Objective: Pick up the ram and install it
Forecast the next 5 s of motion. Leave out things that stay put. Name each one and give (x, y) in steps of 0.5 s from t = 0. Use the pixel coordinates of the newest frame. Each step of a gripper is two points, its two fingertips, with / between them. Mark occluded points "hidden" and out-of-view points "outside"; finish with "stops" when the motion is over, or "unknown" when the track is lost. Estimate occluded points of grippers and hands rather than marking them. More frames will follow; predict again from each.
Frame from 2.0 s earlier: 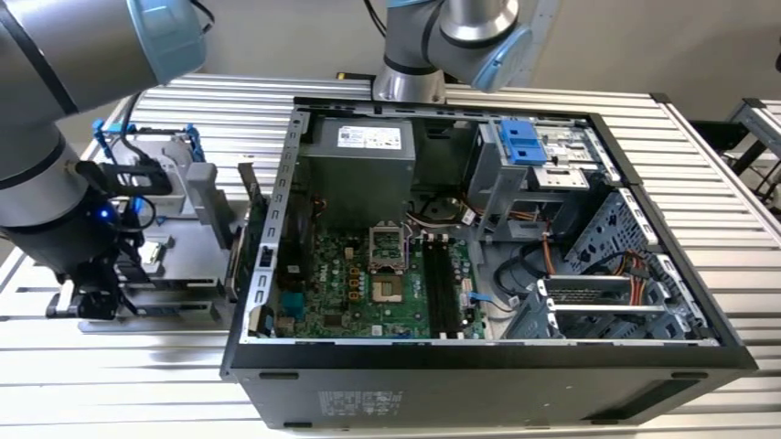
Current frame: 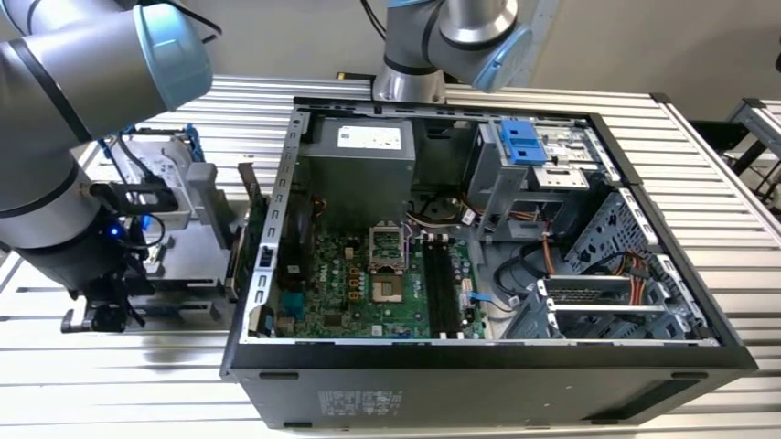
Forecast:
gripper: (144, 273)/(122, 340) (144, 273)/(122, 341) (143, 273)/(122, 340) (143, 273)/(121, 340) (137, 309)/(137, 309) (137, 309)/(137, 309) (137, 309)/(137, 309) (136, 308)/(136, 308) (136, 307)/(136, 307) stops

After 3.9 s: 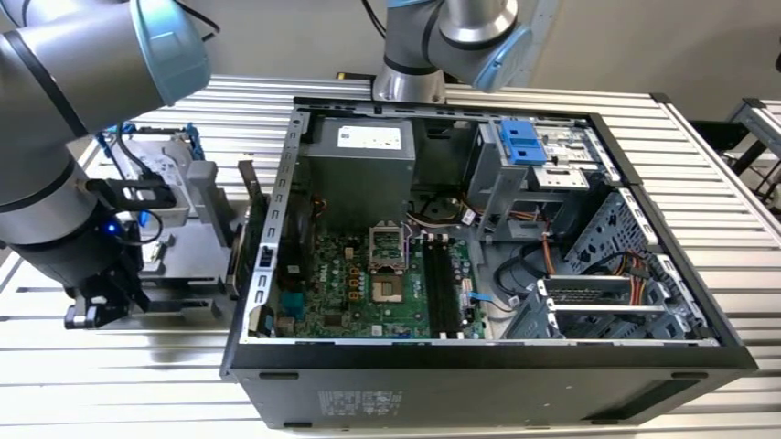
RAM stick: (151, 306) (149, 304) (146, 303) (144, 301) (141, 298) (139, 296) (138, 294) (136, 292) (133, 289) (131, 287) (128, 284)
gripper: (136, 308)/(136, 308) (134, 306)/(134, 306) (133, 304)/(133, 304) (131, 302)/(131, 302) (129, 299)/(129, 299) (127, 297)/(127, 297) (125, 295)/(125, 295) (123, 292)/(123, 292) (121, 290)/(121, 290) (118, 287)/(118, 287) (116, 285)/(116, 285)

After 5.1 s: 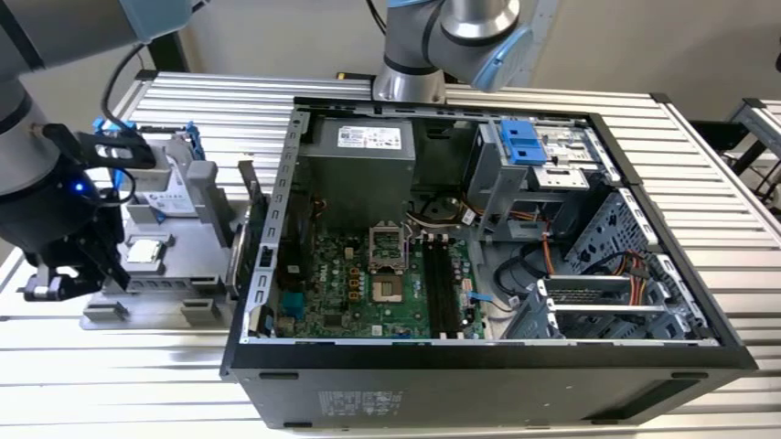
RAM stick: (128, 284) (127, 283) (126, 282) (124, 280) (123, 279) (122, 276) (119, 272) (116, 267) (113, 263) (111, 259) (108, 255)
gripper: (116, 284)/(116, 284) (114, 283)/(114, 283) (111, 281)/(111, 281) (111, 281)/(111, 281) (110, 279)/(110, 279) (107, 275)/(107, 275) (104, 271)/(104, 271) (100, 266)/(100, 266) (97, 262)/(97, 262) (94, 258)/(94, 258) (91, 254)/(91, 254)

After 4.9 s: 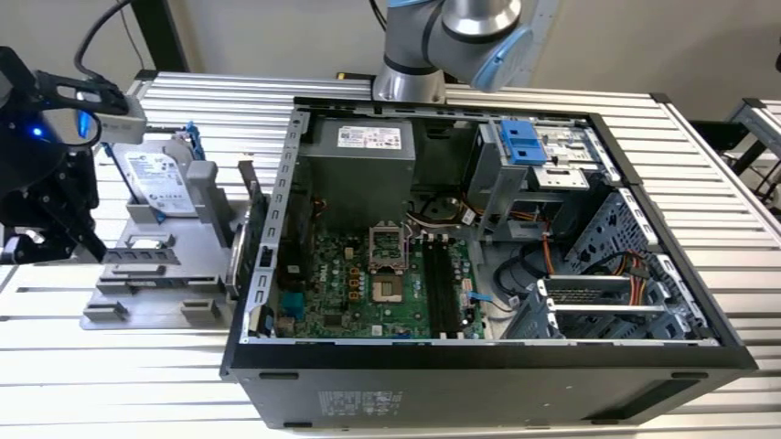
RAM stick: (109, 256) (105, 251) (102, 247) (98, 242) (94, 237) (89, 232) (85, 227) (81, 221) (77, 215) (73, 210) (73, 209)
gripper: (92, 255)/(92, 255) (88, 251)/(88, 251) (84, 245)/(84, 245) (80, 240)/(80, 240) (75, 235)/(75, 235) (71, 230)/(71, 230) (67, 224)/(67, 224) (62, 218)/(62, 218) (57, 212)/(57, 212) (54, 208)/(54, 208) (52, 205)/(52, 205)

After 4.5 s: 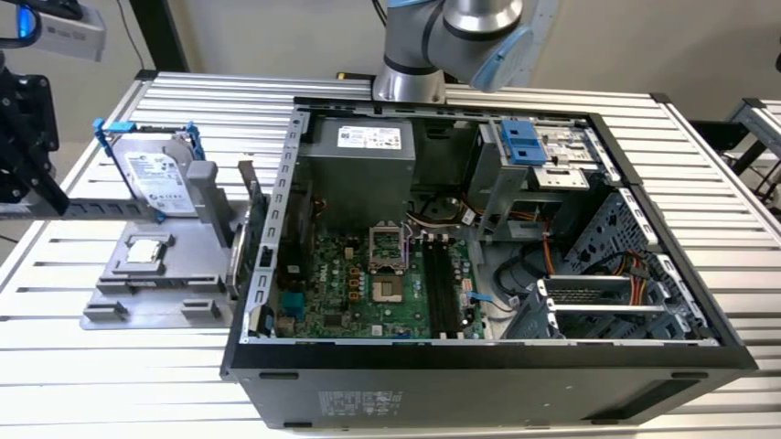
RAM stick: (73, 210) (73, 209) (73, 209) (73, 208) (73, 207) (83, 207) (90, 206) (93, 202) (108, 202) (124, 203) (140, 204)
gripper: (54, 208)/(54, 208) (52, 205)/(52, 205) (52, 205)/(52, 205) (52, 205)/(52, 205) (54, 204)/(54, 204) (69, 205)/(69, 205) (76, 204)/(76, 204) (76, 201)/(76, 201) (92, 201)/(92, 201) (110, 201)/(110, 201) (132, 201)/(132, 201)

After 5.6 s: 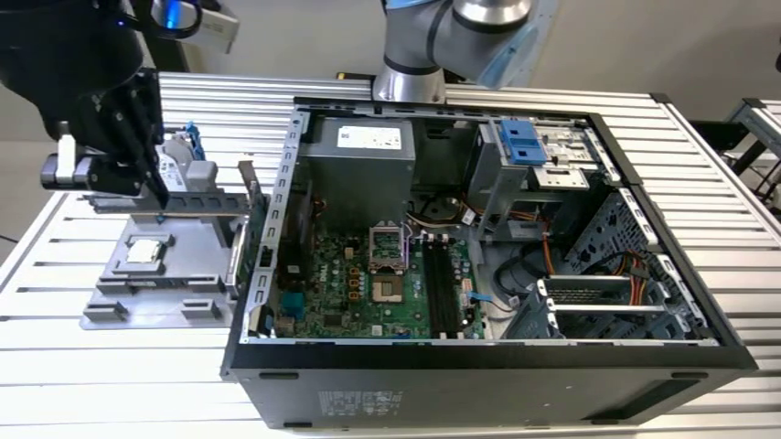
RAM stick: (168, 204) (188, 204) (207, 204) (223, 205) (239, 205) (256, 205) (275, 205) (295, 205) (314, 205) (331, 205) (345, 205)
gripper: (156, 202)/(156, 202) (177, 202)/(177, 202) (197, 202)/(197, 202) (216, 202)/(216, 202) (231, 203)/(231, 203) (249, 203)/(249, 203) (266, 203)/(266, 203) (283, 204)/(283, 204) (302, 204)/(302, 204) (321, 204)/(321, 204) (340, 204)/(340, 204)

